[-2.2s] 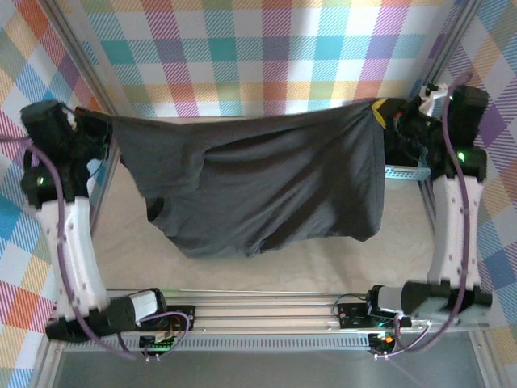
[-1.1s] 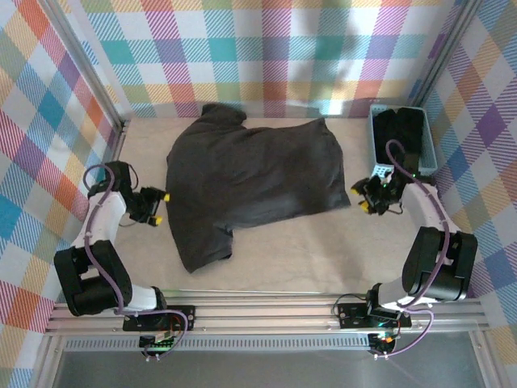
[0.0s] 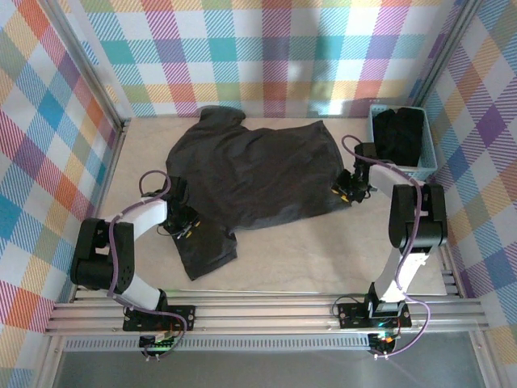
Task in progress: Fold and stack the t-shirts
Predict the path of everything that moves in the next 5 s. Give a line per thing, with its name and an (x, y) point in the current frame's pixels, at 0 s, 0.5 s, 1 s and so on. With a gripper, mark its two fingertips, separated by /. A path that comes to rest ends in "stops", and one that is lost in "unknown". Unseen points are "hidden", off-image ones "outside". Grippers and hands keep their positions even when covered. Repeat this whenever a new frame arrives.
dark grey t-shirt: (244, 183) (239, 191) (236, 197) stops
robot's left gripper: (189, 232)/(194, 225) (171, 238)/(176, 231) (161, 214)/(168, 205) (162, 204)/(168, 196) (164, 211)/(169, 203) (170, 237)/(176, 229) stops
robot's right gripper: (335, 191)/(341, 195) (336, 222)/(342, 227) (331, 174)/(340, 181) (324, 153)/(331, 158) (317, 196)/(324, 201) (332, 228)/(342, 235) (330, 225)/(338, 231) (331, 226)/(335, 229) (336, 222)/(336, 222) (338, 212)/(338, 212) (339, 212)/(339, 212)

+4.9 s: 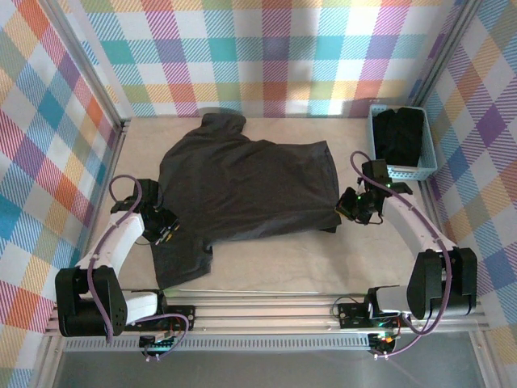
robot's right gripper: (339, 211)/(339, 211) (336, 223)/(336, 223) (330, 240)/(340, 248) (328, 216)/(339, 223) (326, 212)/(336, 218) (323, 208)/(333, 214) (322, 210)/(333, 216) (324, 213)/(333, 219) (323, 212)/(332, 218) (327, 215)/(327, 215) (331, 200)/(331, 200)

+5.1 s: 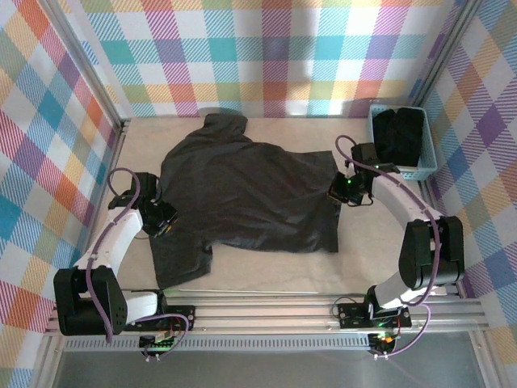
dark grey t-shirt: (239, 201) (239, 201) (239, 201) (238, 201) (238, 201) (241, 200) (246, 199) (251, 197) (253, 183) (256, 166) (250, 158)
robot's left gripper: (169, 226)/(173, 221) (169, 226)/(173, 221) (165, 229)/(171, 222) (154, 242)/(160, 235) (156, 241)/(161, 235) (157, 240)/(162, 234) (159, 240)/(163, 233) (166, 240)/(172, 233) (174, 245)/(181, 239) (173, 217)/(173, 217) (114, 92)/(114, 91)
robot's right gripper: (331, 195)/(331, 195) (331, 191)/(331, 191) (339, 199)/(344, 202) (334, 237)/(343, 245) (333, 253)/(339, 262) (331, 248)/(337, 256) (340, 240)/(340, 240) (359, 226)/(359, 226) (357, 225)/(357, 225) (356, 200)/(356, 200) (382, 100)/(382, 100)

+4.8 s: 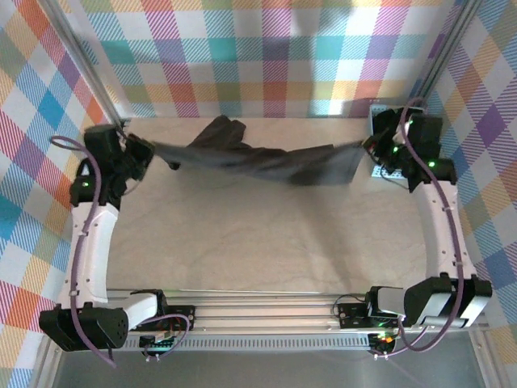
dark grey t-shirt: (257, 158) (239, 158) (233, 161) (240, 167) (246, 172) (246, 182) (250, 189) (250, 189) (251, 190) (252, 189) (254, 185)
robot's left gripper: (150, 148)/(150, 147) (70, 49)/(70, 49) (112, 56)/(112, 56) (105, 38)/(105, 38) (164, 199)/(164, 199) (177, 229)/(177, 229) (160, 239)/(168, 226) (173, 280)/(183, 270) (177, 282)/(177, 281) (185, 255)/(185, 255) (180, 235)/(180, 234)
robot's right gripper: (365, 144)/(365, 145) (400, 83)/(400, 83) (374, 76)/(374, 77) (391, 54)/(391, 54) (361, 186)/(361, 186) (357, 208)/(357, 208) (361, 221)/(361, 221) (358, 220)/(358, 220) (358, 219)/(358, 219) (359, 220)/(359, 220) (362, 231)/(362, 231)

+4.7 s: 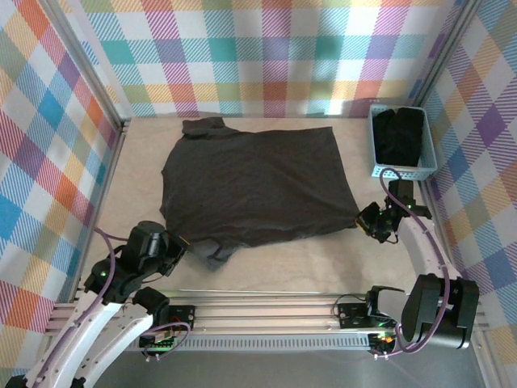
dark grey t-shirt: (253, 188) (254, 183) (256, 178) (257, 174) (256, 172) (255, 171) (254, 171) (254, 171) (254, 171) (254, 171) (254, 178)
robot's left gripper: (185, 245)/(186, 245) (182, 232)/(182, 232) (182, 195)/(182, 195) (179, 165)/(179, 165) (178, 159)/(178, 159) (176, 155)/(176, 155) (177, 148)/(177, 148) (165, 158)/(176, 145) (165, 221)/(171, 210) (163, 216)/(168, 208) (163, 207)/(163, 207)
robot's right gripper: (360, 224)/(360, 224) (360, 235)/(360, 236) (360, 226)/(360, 226) (359, 203)/(359, 203) (352, 190)/(352, 190) (349, 184)/(349, 184) (346, 180)/(346, 180) (344, 172)/(353, 179) (343, 202)/(352, 210) (343, 206)/(352, 214) (348, 204)/(348, 204)

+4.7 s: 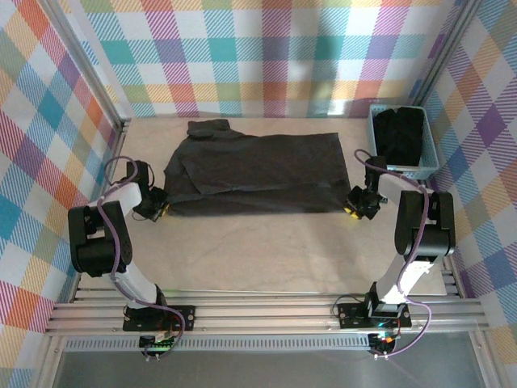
dark grey t-shirt: (254, 171) (253, 183) (252, 194) (251, 205) stops
robot's left gripper: (164, 209)/(164, 208) (160, 207)/(160, 207) (155, 238)/(155, 238) (140, 242)/(151, 225) (193, 224)/(199, 214) (190, 232)/(196, 223) (195, 231)/(199, 224) (196, 218)/(197, 217) (216, 190)/(216, 190) (223, 197)/(227, 196) (198, 192)/(207, 186)
robot's right gripper: (348, 210)/(351, 213) (350, 210)/(350, 210) (353, 240)/(353, 240) (350, 235)/(357, 245) (307, 209)/(318, 217) (304, 210)/(314, 217) (304, 209)/(313, 216) (305, 209)/(313, 215) (304, 203)/(313, 209) (304, 202)/(312, 208) (310, 210)/(317, 215)

